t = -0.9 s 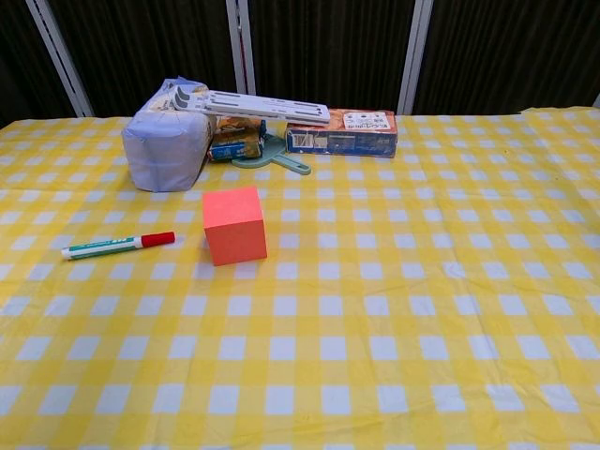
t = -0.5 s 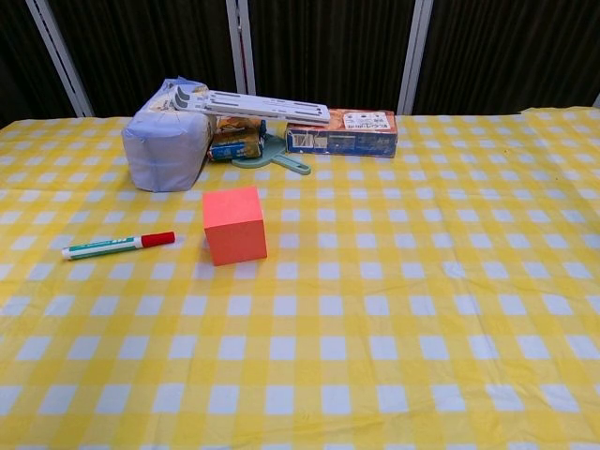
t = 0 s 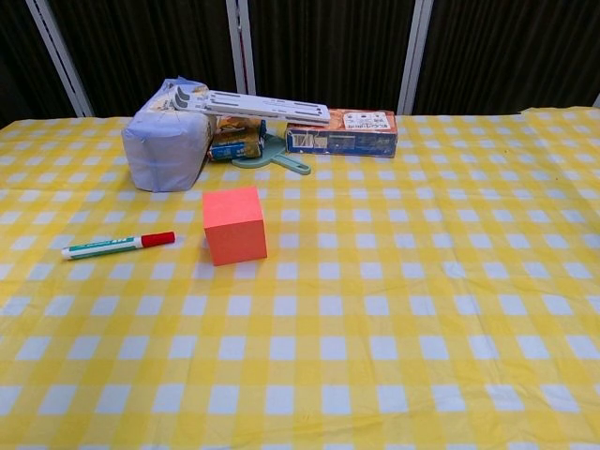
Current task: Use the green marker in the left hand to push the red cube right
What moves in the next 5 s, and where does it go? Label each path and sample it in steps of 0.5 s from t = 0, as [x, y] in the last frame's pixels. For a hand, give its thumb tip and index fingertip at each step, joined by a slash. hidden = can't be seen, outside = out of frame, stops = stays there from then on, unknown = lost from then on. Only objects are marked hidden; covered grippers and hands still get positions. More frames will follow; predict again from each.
green marker with red cap: [119, 246] [119, 246] [119, 246] [119, 246] [120, 243] [120, 231] [150, 231] [210, 234] [207, 232] [246, 236] [291, 241]
red cube: [234, 226] [234, 226] [234, 226] [234, 226] [234, 226] [234, 226] [237, 226] [288, 233] [301, 235] [325, 238] [373, 246]
left robot hand: outside [21, 227]/[28, 201] [65, 239]/[70, 218] [96, 251]/[98, 233] [101, 254]/[104, 237] [97, 239]/[101, 225] [129, 239]/[133, 225] [187, 240]/[192, 226] [184, 239]/[188, 225] [221, 244]/[225, 230] [264, 247]/[267, 233]

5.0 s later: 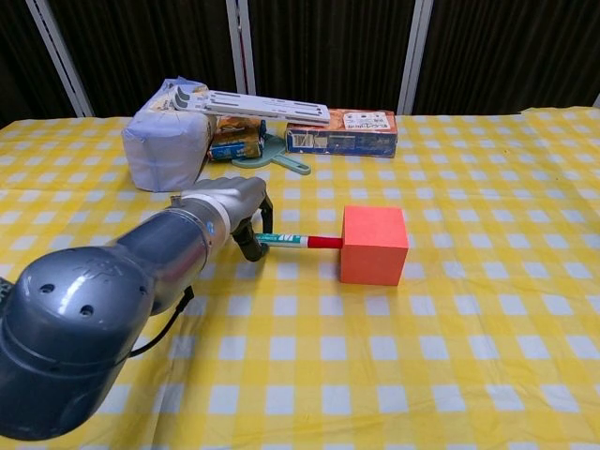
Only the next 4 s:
green marker with red cap: [291, 241] [262, 235] [312, 246] [362, 252] [378, 248] [259, 205] [150, 240] [128, 267] [127, 272]
red cube: [373, 246] [373, 246] [397, 248] [449, 253] [472, 252] stops
left robot hand: [264, 247]/[267, 233] [238, 242]/[243, 228] [285, 252]/[289, 237] [333, 259]/[335, 244] [346, 255]/[349, 239] [234, 212]/[239, 197] [124, 241]/[131, 227] [100, 241]/[117, 197] outside

